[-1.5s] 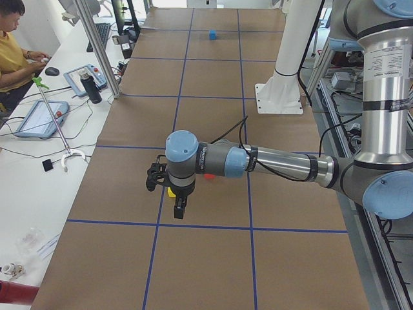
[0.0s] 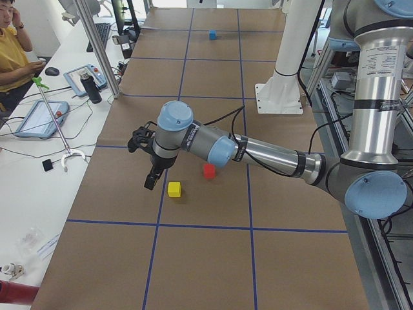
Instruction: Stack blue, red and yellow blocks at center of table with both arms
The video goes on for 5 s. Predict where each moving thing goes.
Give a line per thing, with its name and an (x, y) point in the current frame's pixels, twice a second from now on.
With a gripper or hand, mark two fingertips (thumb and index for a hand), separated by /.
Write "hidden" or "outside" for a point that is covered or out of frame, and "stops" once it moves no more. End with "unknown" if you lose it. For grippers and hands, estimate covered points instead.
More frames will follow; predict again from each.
blue block: (212, 35) (212, 35) (212, 35) (212, 35) (210, 36) (205, 38) (199, 42) (195, 56) (191, 70) (192, 80) (195, 87)
human hand on the left: (41, 62)/(45, 64) (41, 63)/(45, 64) (41, 63)/(45, 64) (40, 63)/(45, 65) (40, 63)/(45, 65) (41, 64)/(45, 65) (41, 65)/(45, 65) (41, 66)/(45, 66) (41, 66)/(45, 66) (34, 72)/(38, 73) (24, 80)/(27, 84)
human hand on the right: (13, 14)/(12, 8) (14, 15)/(13, 9) (14, 17)/(14, 10) (14, 17)/(13, 10) (18, 23)/(17, 18) (31, 44)/(34, 42) (42, 61)/(47, 62) (42, 62)/(47, 63) (41, 63)/(46, 64) (42, 58)/(48, 59) (45, 51)/(50, 53)
robot's right gripper: (200, 7)/(197, 1) (207, 17)/(205, 13) (211, 29)/(210, 24) (212, 37)/(211, 31) (212, 41)/(210, 35) (208, 43)/(207, 39) (196, 48)/(195, 45) (187, 60)/(186, 57) (187, 75)/(187, 71) (191, 91)/(192, 86) (196, 96)/(197, 91)

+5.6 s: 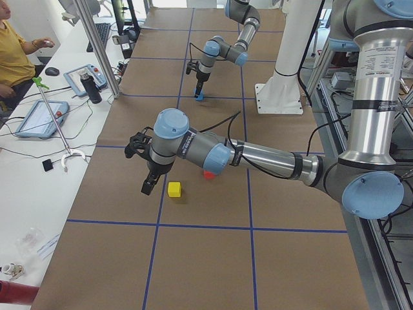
red block: (209, 171) (209, 171) (209, 171) (209, 171) (209, 171) (209, 171) (209, 165) (205, 149) (196, 117) (190, 95) (191, 90)
human hand on the left: (13, 90)/(15, 95) (18, 82)/(21, 89) (21, 72)/(24, 76) (24, 61)/(27, 63) (27, 51)/(30, 49) (31, 47)/(35, 48) stops
human hand on the right: (47, 43)/(54, 45) (45, 48)/(51, 51) (43, 49)/(46, 52) (41, 49)/(42, 52) (39, 48)/(38, 52) (39, 45)/(40, 50) stops
robot's left gripper: (148, 191)/(160, 172) (146, 188)/(159, 169) (159, 176)/(167, 158) (179, 173)/(181, 156) (195, 174)/(198, 158) (205, 178)/(208, 163) (207, 176)/(209, 168) (205, 154)/(206, 146) (192, 117)/(193, 110) (190, 95)/(191, 89) (193, 89)/(193, 83)
robot's right gripper: (197, 98)/(198, 90) (183, 82)/(185, 74) (173, 50)/(173, 43) (176, 23)/(173, 18) (185, 15)/(181, 11) (185, 15)/(181, 10) (185, 15)/(181, 10) (188, 16)/(184, 11) (196, 15)/(194, 10) (202, 14)/(200, 9) (202, 13)/(200, 8)

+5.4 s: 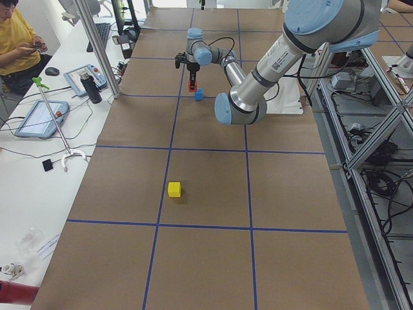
human hand on the left: (32, 45)/(36, 49) (32, 45)/(37, 48) (32, 46)/(37, 48) (33, 46)/(38, 47) (33, 47)/(39, 49) (32, 48)/(38, 51) (29, 56)/(33, 60) (24, 71)/(23, 76) (22, 75)/(20, 80) (20, 75)/(19, 80) (23, 74)/(22, 79)
human hand on the right: (37, 43)/(39, 48) (37, 42)/(39, 48) (37, 42)/(40, 47) (38, 42)/(40, 48) (38, 44)/(41, 49) (39, 46)/(41, 52) (38, 51)/(40, 56) (36, 57)/(38, 62) (32, 58)/(34, 63) (26, 58)/(28, 64) (25, 59)/(28, 65)
robot's left gripper: (192, 90)/(193, 85) (194, 90)/(195, 84) (198, 90)/(198, 85) (198, 91)/(198, 85) (198, 92)/(198, 87) (198, 91)/(199, 85) (198, 91)/(198, 86) (198, 92)/(198, 84) (199, 89)/(200, 79) (191, 104)/(195, 94) (172, 140)/(181, 129)

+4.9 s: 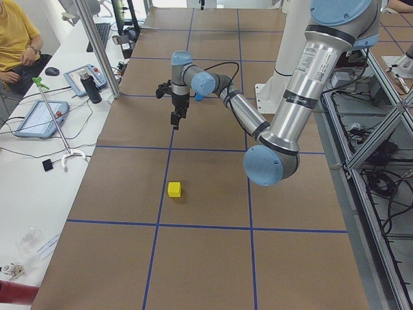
yellow block: (174, 189) (174, 189) (174, 189) (174, 189) (174, 189) (174, 189) (170, 174) (165, 159) (168, 136) (177, 106) (187, 76)
black computer mouse: (52, 71) (52, 71) (52, 71) (52, 71) (52, 71) (52, 71) (68, 65) (83, 60) (91, 57) stops
human hand on the left: (19, 76)/(18, 81) (31, 69)/(32, 73) (40, 63)/(42, 67) (43, 60)/(46, 63) (46, 59)/(50, 60) (50, 68)/(55, 75) (65, 65)/(71, 67) (81, 61)/(87, 60) (82, 59)/(88, 56) (68, 58)/(74, 55) (54, 57)/(59, 54)
human hand on the right: (22, 58)/(25, 64) (34, 62)/(36, 66) (43, 63)/(44, 67) (44, 61)/(46, 65) (44, 58)/(46, 63) (37, 56)/(39, 62) (40, 57)/(41, 63) (42, 59)/(44, 63) (35, 55)/(36, 59) (19, 47)/(18, 52) (2, 39)/(0, 44)
robot's left gripper: (176, 130)/(184, 119) (171, 167)/(180, 154) (171, 191)/(178, 176) (171, 195)/(176, 179) (171, 197)/(176, 181) (175, 194)/(180, 179) (176, 194)/(180, 181) (169, 177)/(172, 168) (167, 138)/(169, 130) (181, 101)/(182, 94) (191, 82)/(190, 77)

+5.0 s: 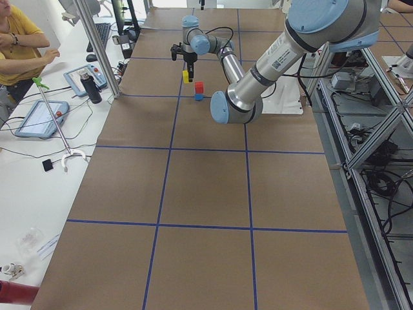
yellow block: (187, 76) (192, 79) (195, 80) (197, 80) stops
human hand on the left: (54, 57)/(59, 54) (31, 30)/(32, 26) (18, 14)/(15, 10) (21, 16)/(16, 13) (24, 19)/(17, 16) (15, 18)/(7, 15) (12, 17)/(4, 15) stops
human hand on the right: (2, 39)/(0, 44) (24, 55)/(23, 61) (39, 66)/(39, 72) (41, 63)/(40, 69) (42, 61)/(41, 67) stops
robot's left gripper: (191, 82)/(190, 77) (197, 85)/(196, 79) (199, 86)/(198, 81) (202, 86)/(202, 80) (202, 86)/(202, 80) (202, 86)/(202, 81) (202, 86)/(202, 80) (202, 85)/(202, 77) (198, 78)/(199, 68) (183, 103)/(189, 92) (161, 155)/(173, 140)

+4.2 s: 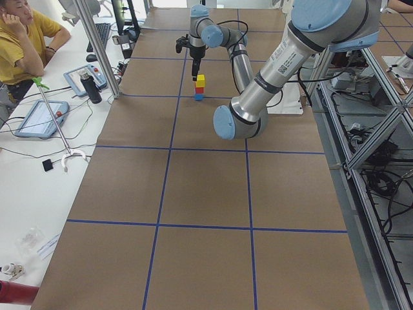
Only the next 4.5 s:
human hand on the left: (14, 17)/(5, 14) (12, 17)/(4, 13) (11, 16)/(3, 11) (9, 17)/(2, 11) (7, 21)/(1, 16) (18, 41)/(16, 40) (29, 60)/(32, 62) (30, 60)/(33, 63) stops
human hand on the right: (43, 61)/(42, 66) (43, 60)/(42, 66) (44, 60)/(42, 65) (43, 60)/(41, 65) (40, 60)/(39, 64) stops
robot's left gripper: (195, 82)/(197, 72) (174, 117)/(183, 105) (163, 178)/(175, 161) (175, 228)/(187, 207) (183, 233)/(192, 211) (188, 232)/(196, 209) (188, 229)/(193, 205) (185, 226)/(190, 203) stops

